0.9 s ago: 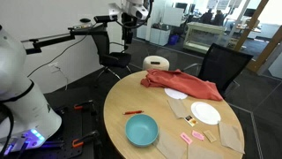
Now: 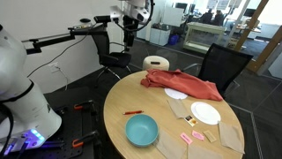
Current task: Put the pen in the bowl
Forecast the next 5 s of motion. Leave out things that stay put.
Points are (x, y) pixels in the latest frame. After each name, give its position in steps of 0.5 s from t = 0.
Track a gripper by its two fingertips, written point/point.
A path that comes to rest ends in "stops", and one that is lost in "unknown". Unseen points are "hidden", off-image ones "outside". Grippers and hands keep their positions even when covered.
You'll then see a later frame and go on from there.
red pen: (133, 113) (133, 113) (133, 113) (133, 113) (133, 113) (133, 113) (133, 113) (134, 112) (136, 106) (137, 101) (139, 98)
gripper: (128, 51)/(126, 43) (132, 66)/(132, 58) (135, 81)/(136, 72) (135, 94)/(138, 86) (137, 106)/(140, 97) (137, 112)/(139, 103) (138, 113)/(140, 105) (139, 113)/(140, 107) (141, 110)/(141, 109) (144, 106)/(144, 104) (145, 98)/(146, 97)

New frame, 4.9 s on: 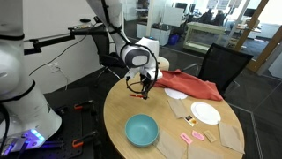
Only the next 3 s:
red pen: (139, 96) (140, 103) (140, 110) (140, 117) (143, 126) (143, 130) (142, 133)
gripper: (145, 99)/(146, 97) (144, 101)/(145, 100) (146, 114)/(148, 113) (144, 124)/(146, 122) (147, 130)/(149, 129) (145, 133)/(155, 127) (146, 127)/(159, 118)

